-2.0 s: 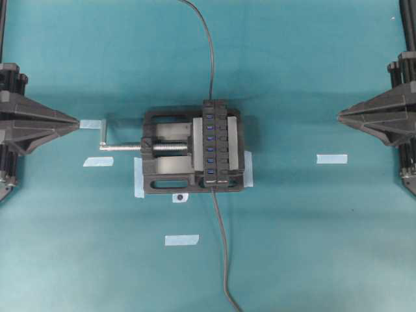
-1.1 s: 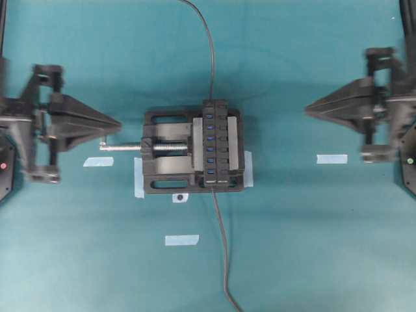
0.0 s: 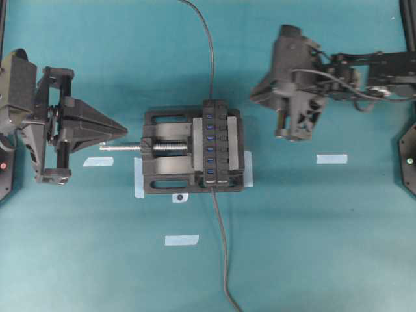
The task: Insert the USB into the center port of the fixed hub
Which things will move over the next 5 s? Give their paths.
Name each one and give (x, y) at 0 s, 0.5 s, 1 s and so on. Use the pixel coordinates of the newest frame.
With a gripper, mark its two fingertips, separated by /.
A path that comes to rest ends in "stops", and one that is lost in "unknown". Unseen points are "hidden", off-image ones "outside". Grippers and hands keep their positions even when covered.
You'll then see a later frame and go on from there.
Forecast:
robot's left gripper: (134, 132)/(134, 134) (135, 133)/(135, 134) (136, 133)/(136, 134) (136, 133)/(136, 134) (137, 132)/(137, 133) (137, 132)/(137, 134) (138, 131)/(138, 133) (142, 129)/(142, 131) stops
robot's right gripper: (251, 104)/(252, 91) (221, 115)/(227, 77) (210, 118)/(214, 82) (206, 117)/(210, 82) (206, 115)/(210, 87) (205, 103)/(206, 98) (203, 104)/(204, 98) (208, 105)/(209, 99) (209, 109)/(210, 103) (209, 120)/(210, 114) (206, 124)/(206, 119)

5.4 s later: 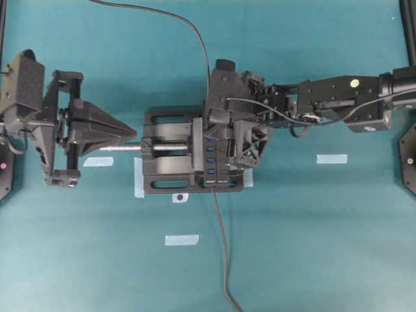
robot's left gripper: (143, 134)/(143, 136) (146, 137)/(146, 139) (146, 137)/(146, 139) (147, 138)/(147, 139) (147, 137)/(147, 139) (148, 137)/(148, 139) (150, 138)/(150, 139) stops
robot's right gripper: (206, 133)/(207, 127) (206, 137)/(206, 131) (209, 136)/(210, 131) (213, 132)/(213, 127) (212, 134)/(213, 130) (209, 135)/(210, 131) (208, 138)/(208, 133) (211, 136)/(211, 132) stops

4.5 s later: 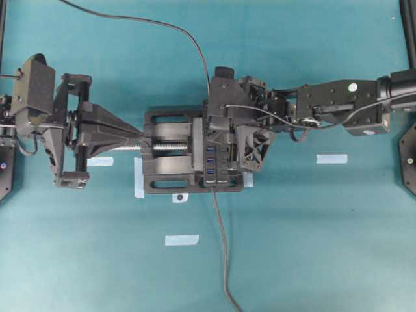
robot's right gripper: (212, 138)/(212, 134) (212, 138)/(213, 134) (213, 140)/(214, 135) (212, 140)/(213, 134) (209, 149)/(213, 116) (209, 147)/(213, 114) (219, 145)/(223, 110) (240, 141)/(244, 105) (253, 148)/(255, 111) (263, 150)/(264, 113) (264, 150)/(265, 112)

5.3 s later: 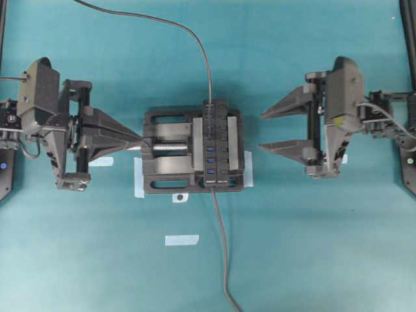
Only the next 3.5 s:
robot's left gripper: (149, 141)/(149, 143) (149, 150)/(149, 152) (149, 151)/(149, 153) (148, 151)/(148, 153) (141, 149)/(141, 151) stops
robot's right gripper: (261, 150)/(263, 113) (254, 152)/(256, 116) stops

